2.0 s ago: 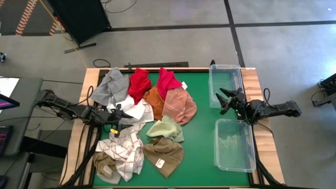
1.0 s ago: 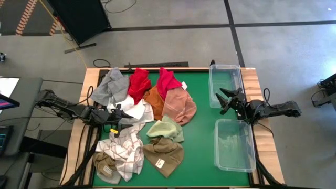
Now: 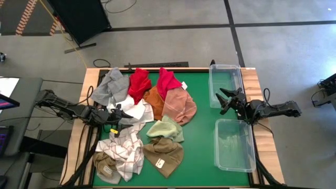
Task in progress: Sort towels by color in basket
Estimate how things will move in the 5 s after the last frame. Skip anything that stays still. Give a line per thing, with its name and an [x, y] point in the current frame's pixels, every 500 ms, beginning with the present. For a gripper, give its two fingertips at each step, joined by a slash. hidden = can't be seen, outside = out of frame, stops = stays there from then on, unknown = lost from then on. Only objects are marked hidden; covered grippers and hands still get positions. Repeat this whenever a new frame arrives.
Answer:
white checked towel: [124, 151] [124, 151] [124, 151] [124, 151] [126, 151] [128, 151] [130, 151] [130, 150] [131, 150] [132, 150] [137, 147]
crumpled tan towel: [106, 164] [106, 164] [106, 164] [106, 164] [108, 163] [111, 161] [113, 160] [115, 160] [116, 161] stops
robot's left gripper: [133, 119]/[133, 126] [133, 119]/[133, 126] [133, 127]/[131, 135] [131, 144]/[127, 156] [131, 145]/[129, 158] [135, 146]/[134, 153] [139, 147]/[139, 148] [137, 139]/[136, 141] [142, 139]/[140, 148] [146, 146]/[143, 157] [148, 149]/[148, 150]

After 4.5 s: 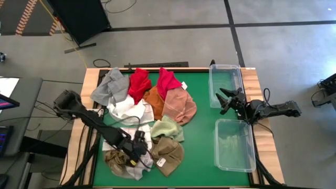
white checked towel: [132, 150] [137, 147] [142, 145] [153, 135] [161, 131] [164, 132] [160, 130] [158, 131] [157, 134] [156, 137] [156, 137]
robot's left gripper: [146, 146]/[143, 157] [148, 149]/[148, 150] [146, 135]/[146, 136] [154, 124]/[154, 125] [161, 117]/[161, 117] [164, 113]/[164, 114] [164, 111]/[164, 112] [149, 109]/[149, 109] [163, 130]/[163, 131] [163, 139]/[160, 146] [165, 147]/[159, 158]

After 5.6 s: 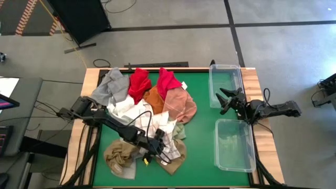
white checked towel: [156, 138] [159, 137] [162, 136] [170, 134] [194, 133] [220, 135] [235, 133] [240, 131] [238, 132] [230, 138] [223, 143]
robot's left gripper: [165, 146]/[163, 150] [165, 145]/[164, 145] [161, 141]/[161, 142] [168, 136]/[168, 137] [193, 134]/[193, 135] [214, 135]/[213, 136] [217, 123]/[216, 124] [222, 121]/[222, 122] [231, 133]/[231, 134] [226, 141]/[225, 143] [228, 136]/[222, 145]

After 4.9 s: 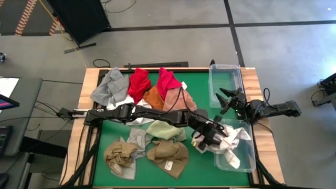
robot's left gripper: [227, 137]/[223, 145] [221, 133]/[215, 142] [198, 137]/[193, 146] [199, 137]/[196, 146] [205, 131]/[204, 139] [209, 133]/[209, 133] [219, 133]/[219, 134] [223, 134]/[223, 134] [233, 139]/[233, 139] [228, 142]/[227, 145] [225, 141]/[219, 150]

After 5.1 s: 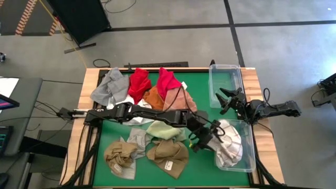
white checked towel: [226, 143] [226, 143] [226, 143] [227, 143] [225, 143] [221, 142] [212, 139] [207, 139] stops
clear plastic bin: [235, 145] [235, 145] [235, 145] [235, 145] [233, 145] [228, 144] [220, 140] [214, 140] stops
robot's left gripper: [222, 143]/[215, 151] [219, 145]/[212, 150] [220, 146]/[215, 150] [221, 147]/[218, 149] [218, 147]/[217, 147] [209, 146]/[208, 147] [204, 144]/[203, 144] [198, 145]/[195, 146] [201, 144]/[197, 146] [199, 143]/[197, 144] [199, 144]/[199, 144]

